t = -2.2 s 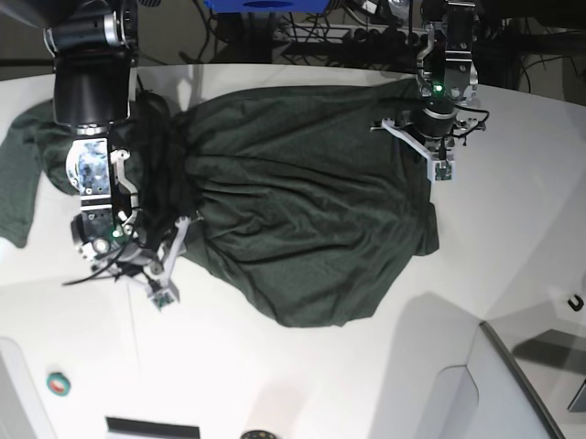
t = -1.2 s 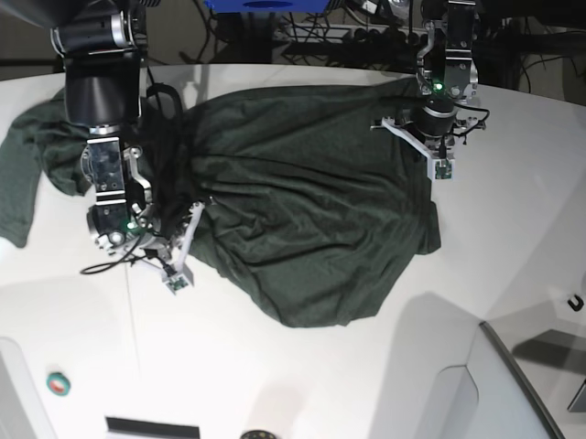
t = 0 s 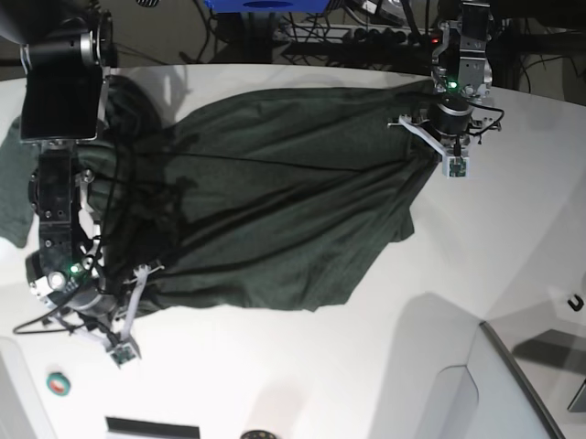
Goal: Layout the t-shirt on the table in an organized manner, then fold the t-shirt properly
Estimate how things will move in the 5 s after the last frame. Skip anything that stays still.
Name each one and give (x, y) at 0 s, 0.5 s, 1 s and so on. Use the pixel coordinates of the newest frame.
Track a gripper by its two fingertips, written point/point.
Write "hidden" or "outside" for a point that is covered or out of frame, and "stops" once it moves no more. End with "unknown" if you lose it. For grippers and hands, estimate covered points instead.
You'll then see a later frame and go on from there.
dark green long-sleeved t-shirt: (218, 193) (221, 184) (223, 175) (225, 168) (225, 168) (223, 169) (212, 176) (207, 184) (212, 187) stops
robot's left gripper: (434, 150)/(433, 150) (434, 150)/(433, 150) (433, 149)/(433, 149) (434, 149)/(433, 149) (433, 149)/(433, 149) (433, 142)/(433, 142) (433, 142)/(433, 142) (434, 140)/(433, 140) (432, 141)/(432, 141) (410, 238)/(409, 238) (371, 226)/(370, 226)
robot's right gripper: (134, 315)/(132, 317) (107, 346)/(104, 347) (172, 202)/(169, 203) (208, 187)/(178, 209) (198, 238)/(170, 252) (181, 243)/(180, 243) (119, 306)/(119, 306) (57, 410)/(56, 410) (104, 333)/(69, 347) (110, 240)/(110, 240) (114, 246)/(114, 246)

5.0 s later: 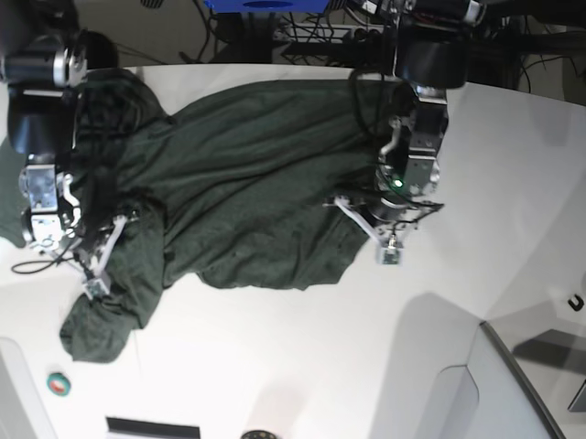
dark green long-sleeved t-shirt: (212, 187) (217, 192) (222, 197) (228, 201) (233, 203) stops
robot's left gripper: (371, 226)/(370, 226) (420, 237)/(420, 237) (359, 189)/(358, 189) (410, 180)/(409, 180) (419, 184)/(419, 184) (419, 171)/(418, 171) (419, 162)/(419, 162) (419, 158)/(419, 158) stops
robot's right gripper: (114, 246)/(114, 246) (106, 308)/(106, 308) (57, 215)/(57, 215) (5, 180)/outside (18, 176)/outside (89, 213)/(79, 216) (150, 214)/(149, 214) (157, 242)/(156, 242) (127, 270)/(99, 281) (173, 221)/(146, 240) (155, 237)/(153, 238)

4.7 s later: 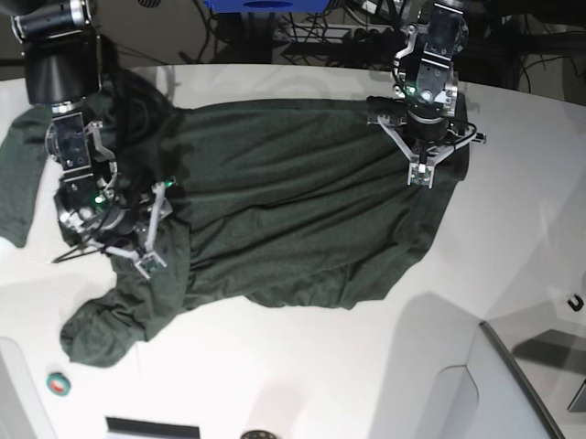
robot's left gripper: (422, 157)/(421, 156) (422, 157)/(422, 157) (423, 157)/(422, 157) (456, 164)/(455, 164) (457, 130)/(457, 130) (455, 104)/(419, 107) (477, 95)/(441, 104) (474, 98)/(439, 107) (475, 104)/(439, 113) (476, 131)/(440, 141) (474, 130)/(440, 141)
robot's right gripper: (172, 222)/(147, 238) (150, 257)/(148, 258) (127, 345)/(123, 347) (54, 309)/(18, 309) (35, 169)/(6, 166) (88, 177)/(57, 180) (89, 190)/(62, 192) (96, 189)/(63, 191) (102, 196)/(69, 196) (95, 201)/(63, 197) (94, 213)/(62, 209)

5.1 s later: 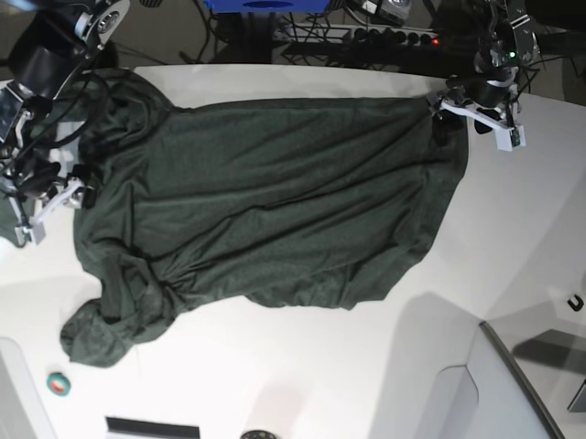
robot's left gripper: (473, 133)/(438, 143) (465, 142)/(428, 149) (466, 145)/(430, 153) (467, 136)/(432, 144) (491, 128)/(458, 138) (499, 120)/(465, 129) (499, 121)/(466, 130) (480, 125)/(446, 134) (460, 128)/(426, 136) (425, 136)/(424, 136) (466, 140)/(464, 140)
robot's right gripper: (94, 211)/(62, 207) (86, 219)/(53, 215) (80, 220)/(46, 217) (90, 220)/(57, 217) (73, 210)/(41, 202) (89, 218)/(58, 209) (105, 223)/(77, 212) (111, 221)/(84, 210) (111, 221)/(84, 210) (100, 206)/(98, 206) (14, 155)/(13, 155)

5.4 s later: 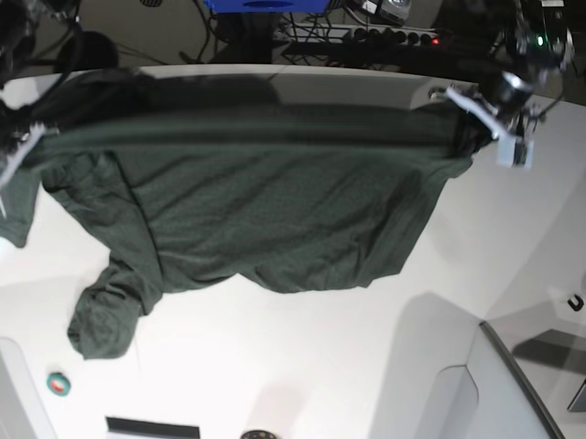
dark green long-sleeved t-shirt: (229, 190) (249, 327) (240, 318) (234, 313) (235, 313) (236, 313) (244, 318) (250, 322) (250, 323) (251, 323) (242, 310)
robot's left gripper: (462, 149)/(460, 149) (477, 399)/(467, 402) (473, 269)/(418, 270) (468, 201)/(414, 199) (464, 186)/(410, 183) (465, 176)/(412, 174) (463, 178)/(410, 175) (465, 176)/(412, 173) (442, 183)/(389, 171) (442, 180)/(389, 169) (430, 186)/(378, 177)
robot's right gripper: (23, 170)/(22, 171) (88, 410)/(49, 421) (70, 284)/(16, 293) (71, 222)/(26, 223) (61, 207)/(33, 203) (40, 183)/(39, 183) (142, 429)/(134, 432) (152, 360)/(110, 378) (133, 326)/(101, 314) (137, 300)/(123, 292) (112, 240)/(111, 240)

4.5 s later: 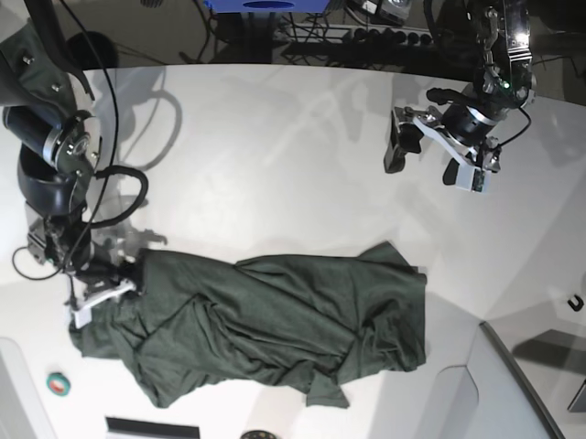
dark green long-sleeved t-shirt: (251, 323) (242, 310) (210, 265) (203, 256) stops
robot's left gripper: (442, 180)/(389, 169) (430, 186)/(378, 177) (384, 179)/(333, 163) (377, 188)/(326, 172) (373, 175)/(312, 152) (316, 173)/(259, 137) (351, 172)/(289, 150) (357, 174)/(293, 162) (361, 178)/(296, 162) (368, 176)/(303, 165) (344, 186)/(344, 186)
robot's right gripper: (137, 300)/(123, 292) (112, 240)/(111, 240) (70, 160)/(69, 161) (106, 175)/(71, 180) (206, 237)/(170, 247) (276, 259)/(240, 251) (291, 249)/(256, 242) (299, 254)/(263, 248) (301, 256)/(265, 249) (301, 255)/(265, 249) (295, 256)/(259, 250)

